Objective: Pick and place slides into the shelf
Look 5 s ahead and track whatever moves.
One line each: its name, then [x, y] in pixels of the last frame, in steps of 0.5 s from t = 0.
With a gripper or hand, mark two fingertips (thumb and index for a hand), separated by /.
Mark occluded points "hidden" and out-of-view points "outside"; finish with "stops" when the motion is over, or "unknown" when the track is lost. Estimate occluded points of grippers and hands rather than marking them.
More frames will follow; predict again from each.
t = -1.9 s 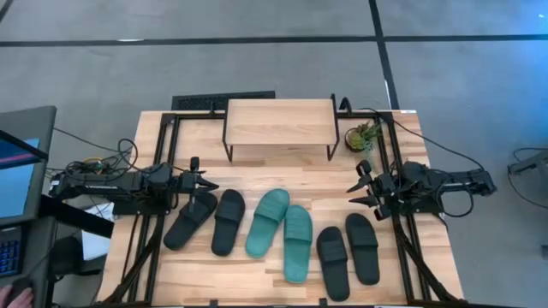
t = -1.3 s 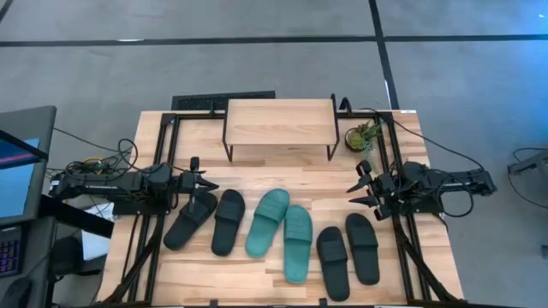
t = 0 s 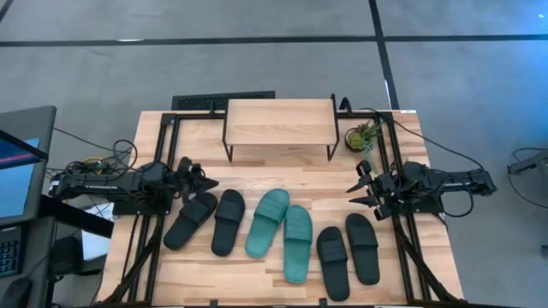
robot's left gripper: [219, 184]/[219, 184] [214, 168]/[214, 168] [217, 165]/[217, 165] [218, 173]/[218, 173] [217, 178]/[217, 178] [212, 180]/[212, 180] [232, 194]/[232, 194] [251, 212]/[251, 212] [268, 223]/[268, 225] [272, 219]/[271, 226] [268, 214]/[268, 221]
robot's right gripper: [349, 201]/[346, 193] [354, 193]/[350, 187] [379, 168]/[372, 164] [375, 156]/[369, 153] [373, 157]/[367, 154] [368, 161]/[362, 156] [353, 168]/[348, 162] [335, 190]/[332, 183] [339, 204]/[336, 196] [357, 203]/[354, 196] [359, 203]/[356, 195]

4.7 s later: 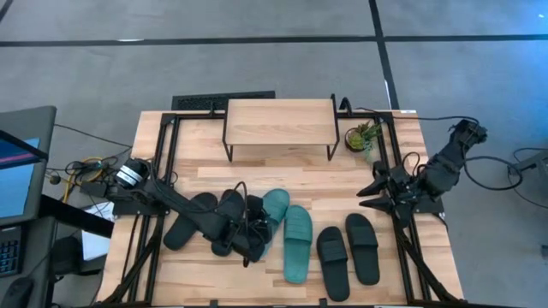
teal slide sandal: [268, 222] [268, 222] [268, 222] [272, 222] [274, 210] [266, 176] [260, 141] [268, 125] [258, 115] [251, 110] [248, 113]
robot's left gripper: [271, 214]/[270, 221] [266, 213]/[266, 220] [270, 209]/[270, 216] [272, 210]/[272, 211] [271, 198]/[271, 198] [264, 164]/[264, 164] [260, 130]/[260, 130] [268, 109]/[268, 109] [260, 98]/[260, 98] [250, 97]/[250, 97] [246, 102]/[246, 102]
robot's right gripper: [359, 204]/[356, 196] [358, 203]/[356, 195] [358, 204]/[355, 196] [358, 204]/[356, 197] [358, 205]/[355, 197] [357, 205]/[354, 198] [350, 213]/[348, 205] [347, 213]/[344, 206] [345, 197]/[344, 190] [337, 193]/[337, 186] [337, 193]/[337, 186]

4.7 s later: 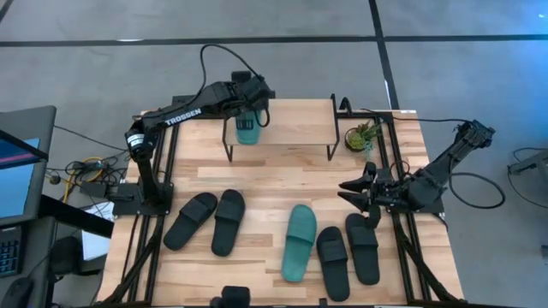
teal slide sandal: [249, 111] [247, 115] [246, 117] [245, 119] stops
robot's left gripper: [248, 98]/[248, 98] [246, 102]/[246, 102] [244, 104]/[244, 104] [246, 106]/[246, 108] [245, 105]/[245, 107] [244, 106]/[244, 108] stops

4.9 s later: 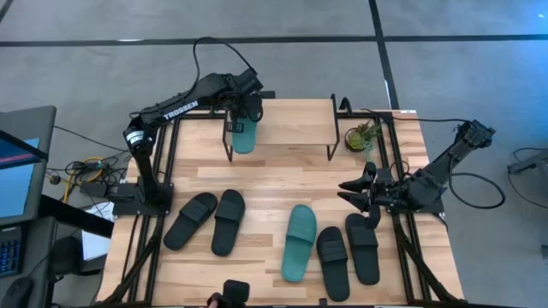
hand on the left: [218, 306]/[214, 301] [217, 306]/[214, 297] [215, 306]/[215, 292] [214, 306]/[214, 289] [215, 306]/[215, 289] [214, 306]/[213, 290] [211, 306]/[207, 291] [209, 306]/[204, 294] [208, 306]/[201, 297] [209, 306]/[203, 299] [211, 306]/[205, 301]

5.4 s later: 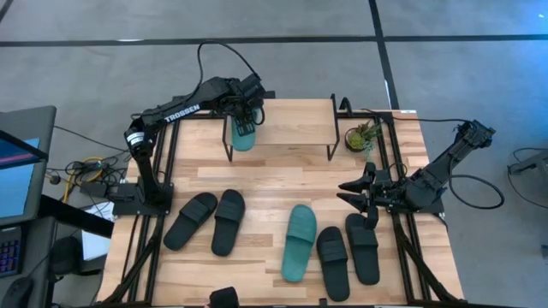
robot's left gripper: [243, 107]/[246, 116] [247, 113]/[249, 122] [246, 121]/[249, 131] [253, 159]/[255, 169] [254, 184]/[257, 196] [227, 190]/[229, 202] [205, 184]/[210, 195] [206, 189]/[210, 200] stops
robot's right gripper: [336, 194]/[337, 187] [336, 194]/[337, 187] [336, 194]/[337, 187] [336, 202]/[336, 195] [334, 216]/[333, 208] [304, 239]/[304, 231] [293, 242]/[296, 234] [294, 250]/[297, 243] [301, 246]/[304, 239] [296, 242]/[298, 235] [297, 239]/[299, 232]

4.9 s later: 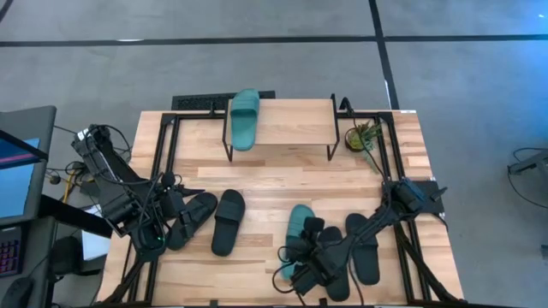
teal slide sandal: [299, 243] [299, 243] [299, 243] [299, 243] [298, 243] [294, 241] [287, 230] [283, 203] [279, 176] [276, 151] [275, 139]
robot's right gripper: [297, 241]/[298, 234] [294, 239]/[295, 232] [299, 240]/[300, 233] [301, 235]/[303, 229] [300, 232]/[301, 232] [296, 227]/[296, 227] [288, 215]/[288, 215] [283, 183]/[283, 183] [281, 156]/[281, 156] [278, 136]/[278, 136] [274, 118]/[275, 118]

